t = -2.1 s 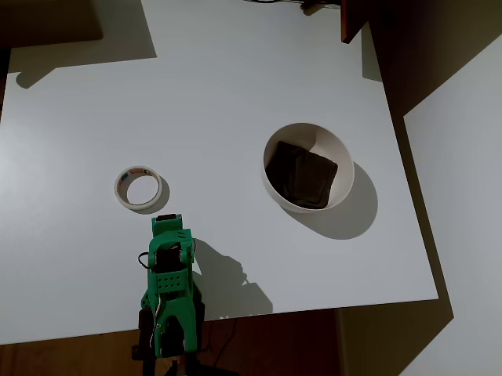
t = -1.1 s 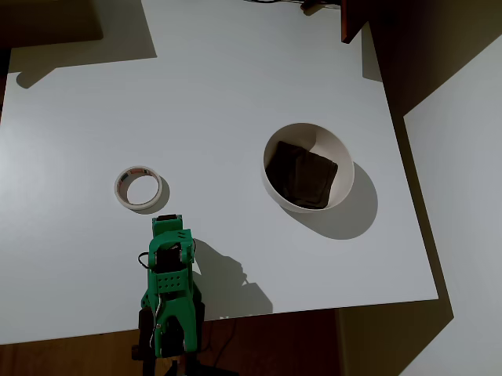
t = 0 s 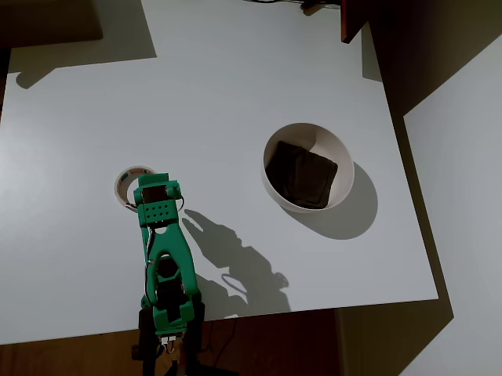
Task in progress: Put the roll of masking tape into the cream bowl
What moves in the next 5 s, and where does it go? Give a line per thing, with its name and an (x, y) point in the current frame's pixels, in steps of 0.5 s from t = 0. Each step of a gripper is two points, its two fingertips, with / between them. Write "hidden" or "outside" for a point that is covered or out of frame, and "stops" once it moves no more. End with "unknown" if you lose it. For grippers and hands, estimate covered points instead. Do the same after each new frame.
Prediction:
roll of masking tape: (139, 188) (139, 188) (139, 188) (139, 188) (138, 188) (146, 189) (146, 184) (150, 173) (169, 164) (209, 150) (266, 142)
gripper: (157, 194)/(156, 184) (153, 197)/(152, 183) (150, 200)/(149, 187) (149, 203)/(148, 188) (150, 209)/(150, 196) (149, 210)/(149, 206) (147, 208)/(147, 205) (152, 196)/(152, 193) (168, 187)/(168, 184) (203, 169)/(204, 166) (265, 160)/(267, 158)

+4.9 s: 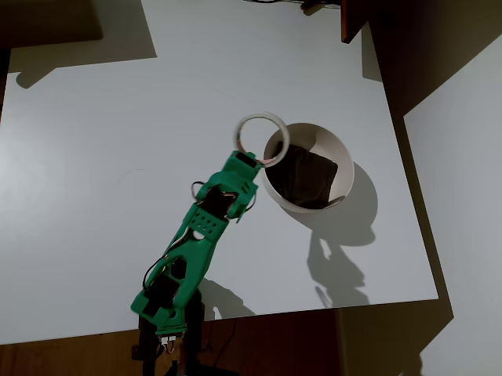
roll of masking tape: (261, 140) (284, 147) (308, 153) (313, 168) (309, 170) (306, 172) stops
gripper: (253, 159)/(255, 156) (307, 174)/(309, 172) (311, 173)/(313, 171) (302, 180)/(304, 179) (306, 180)/(316, 172) (312, 171)/(312, 171) (249, 143)/(249, 143) (185, 171)/(185, 171) (177, 195)/(177, 195) (169, 207)/(169, 207) (170, 214)/(170, 214)

